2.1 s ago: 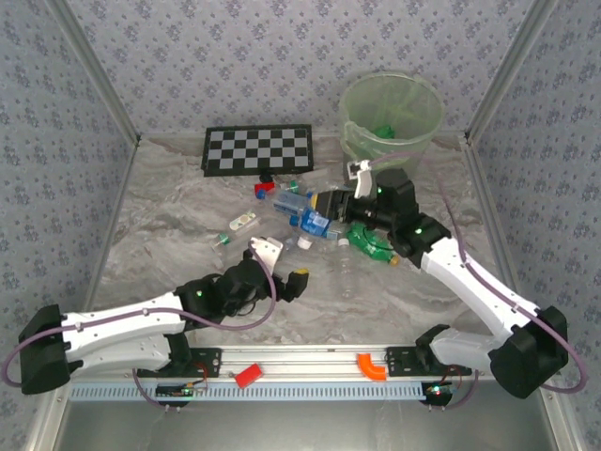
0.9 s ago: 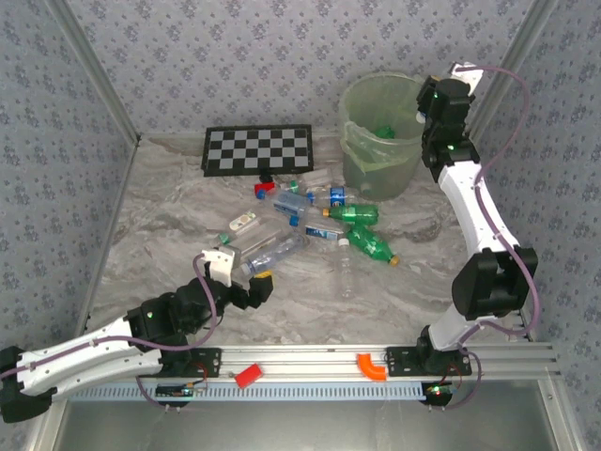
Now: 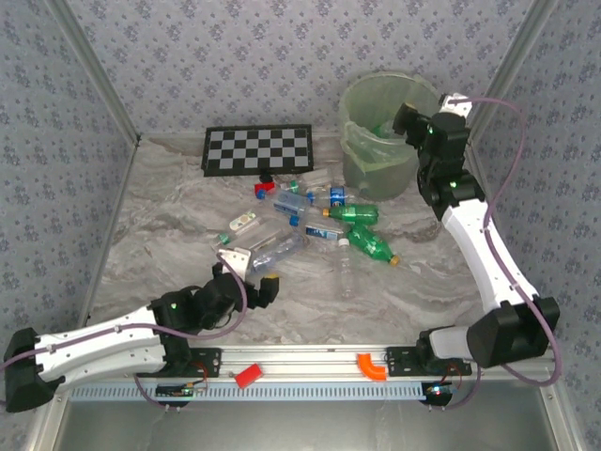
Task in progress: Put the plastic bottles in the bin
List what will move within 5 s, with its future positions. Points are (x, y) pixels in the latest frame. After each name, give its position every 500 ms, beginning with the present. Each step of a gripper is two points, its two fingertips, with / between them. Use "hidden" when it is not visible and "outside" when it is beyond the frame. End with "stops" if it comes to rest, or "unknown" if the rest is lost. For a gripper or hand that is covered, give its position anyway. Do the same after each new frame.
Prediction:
bluish unlabelled bottle: (276, 253) (276, 253) (279, 253) (282, 254) (285, 255) (294, 252) (296, 242) (292, 235) (287, 237) (312, 221) (347, 188)
robot's left gripper: (240, 265)/(273, 274) (239, 259)/(272, 264) (234, 257)/(260, 258) (244, 261)/(268, 263) (261, 270)/(281, 274) (270, 273)/(284, 277) (270, 263)/(285, 268) (270, 253)/(284, 259) (266, 253)/(280, 258) (253, 249)/(281, 259) (246, 254)/(275, 264)
robot's right gripper: (411, 108)/(448, 122) (381, 163)/(415, 173) (360, 202)/(391, 206) (357, 209)/(388, 211) (357, 209)/(388, 211) (358, 209)/(388, 211) (354, 205)/(380, 207) (308, 214)/(324, 211) (287, 216)/(297, 214) (309, 199)/(320, 198) (375, 142)/(390, 143)

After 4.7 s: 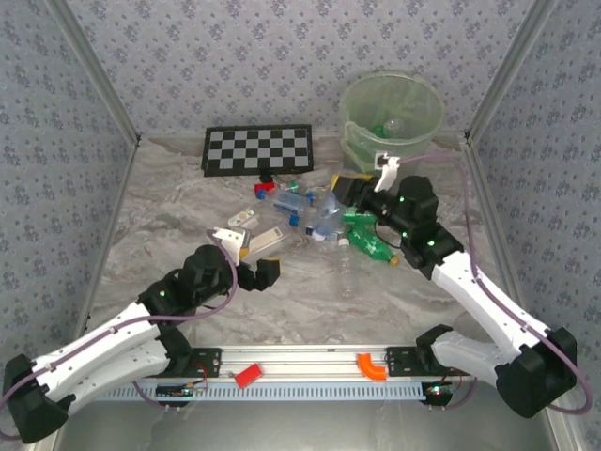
bluish unlabelled bottle: (331, 210) (358, 173) (385, 135) (399, 122) (395, 131) hidden hidden hidden (394, 131) stops
square bottle with cream label: (261, 244) (261, 244) (261, 244) (261, 244) (261, 244) (261, 244) (266, 244) (273, 244) (279, 243) stops
robot's left gripper: (248, 249)/(277, 259) (246, 254)/(275, 263) (241, 254)/(270, 264) (234, 256)/(263, 265) (233, 257)/(262, 266) (228, 258)/(259, 264) (220, 262)/(253, 263) (223, 249)/(254, 248) (244, 251)/(269, 251) (259, 249)/(285, 255) (254, 249)/(280, 259)
robot's right gripper: (334, 177)/(347, 177) (402, 111)/(420, 115) (411, 76)/(433, 80) (401, 84)/(424, 87) (392, 89)/(431, 94) (390, 97)/(430, 102) (359, 174)/(395, 173) (357, 208)/(390, 205) (361, 208)/(393, 205) (369, 206)/(401, 207) (370, 206)/(401, 207)

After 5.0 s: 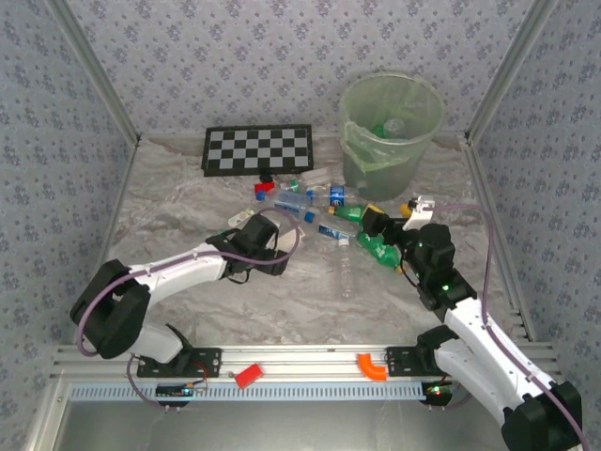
square bottle with cream label: (284, 243) (284, 245) (285, 247) (293, 235) (287, 236) (288, 235) (318, 185) hidden hidden hidden hidden
robot's left gripper: (254, 249)/(280, 259) (260, 253)/(282, 264) (262, 261)/(278, 270) (268, 252)/(285, 261) (263, 252)/(279, 262) (261, 250)/(281, 263) (249, 242)/(280, 257) (242, 246)/(274, 260) (240, 249)/(271, 263) stops
robot's right gripper: (370, 206)/(400, 207) (369, 206)/(400, 207) (362, 205)/(388, 208) (313, 199)/(332, 199) (291, 212)/(310, 214) (292, 213)/(304, 215) (338, 162)/(352, 162) (399, 104)/(422, 107) (414, 84)/(439, 87) (422, 100)/(445, 102) (412, 108)/(443, 110)

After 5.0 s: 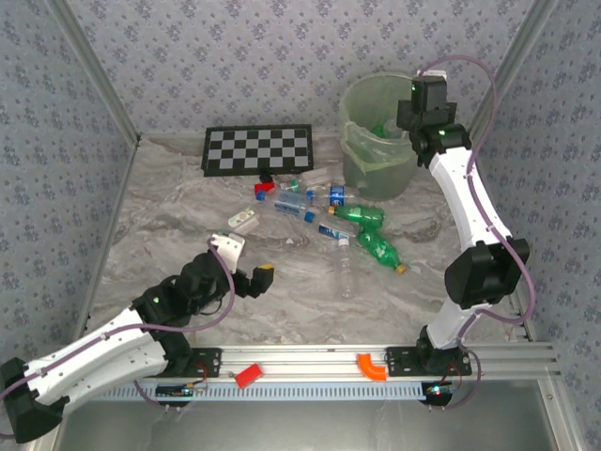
clear bottle with green neck band: (238, 225) (238, 225) (238, 225) (238, 225) (238, 225) (241, 227) (247, 232) (253, 237) (264, 239) (277, 231) (281, 225)
robot's left gripper: (238, 250)/(269, 264) (238, 250)/(269, 264) (232, 250)/(264, 260) (217, 250)/(251, 251) (201, 235)/(235, 229) (211, 227)/(239, 220) (234, 243)/(260, 240) (243, 253)/(264, 255) (253, 255)/(267, 258) (259, 248)/(271, 252) (262, 241)/(273, 246)
robot's right gripper: (413, 109)/(443, 110) (407, 106)/(447, 109) (388, 114)/(430, 117) (346, 178)/(383, 174) (337, 219)/(370, 212) (340, 220)/(371, 213) (341, 217)/(372, 211) (345, 216)/(375, 213) (349, 212)/(375, 211) (313, 215)/(332, 213) (288, 214)/(304, 219)

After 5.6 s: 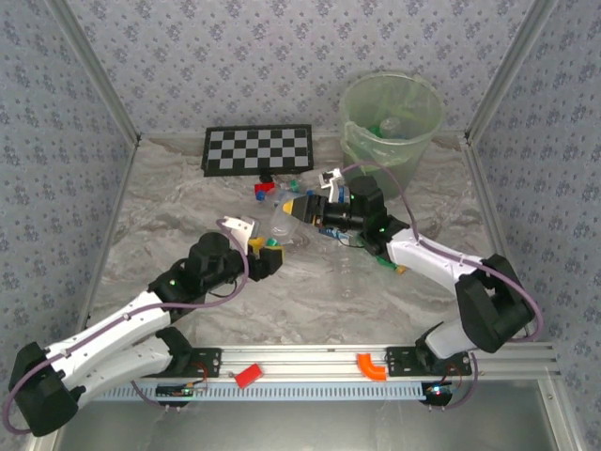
clear bottle with green neck band: (284, 219) (338, 170) (386, 121) (390, 111) (378, 116) (374, 118) stops
clear bottle with white cap: (346, 269) (346, 269) (346, 269) (346, 269) (346, 269) (346, 269) (346, 269) (345, 269) (344, 269) (345, 255) (366, 204)
robot's left gripper: (265, 241)/(282, 248) (257, 238)/(285, 249) (251, 237)/(279, 248) (242, 239)/(271, 250) (242, 244)/(271, 254) (250, 248)/(279, 255) (264, 255)/(292, 263) (265, 249)/(291, 257) (262, 249)/(288, 258) stops
robot's right gripper: (287, 207)/(295, 210) (351, 150)/(362, 155) (418, 105)/(429, 118) (412, 78)/(427, 105) (419, 79)/(436, 105) (402, 132)/(425, 152) (357, 203)/(390, 210) (341, 254)/(367, 255) (334, 271)/(355, 271) (335, 261)/(352, 261) (350, 211)/(367, 211)

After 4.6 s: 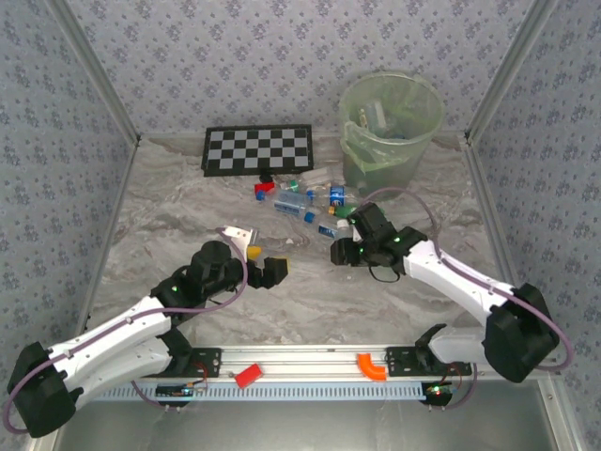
clear bottle with white cap: (346, 252) (374, 188) (407, 124) (420, 100) (422, 100) (410, 111) (402, 119) stops
robot's right gripper: (336, 255)/(352, 255) (360, 191)/(378, 192) (403, 117)/(421, 123) (416, 95)/(434, 102) (421, 100)/(438, 106) (412, 98)/(448, 109) (404, 103)/(441, 111) (384, 133)/(422, 138) (368, 187)/(407, 184) (360, 228)/(394, 215) (363, 248)/(390, 236)

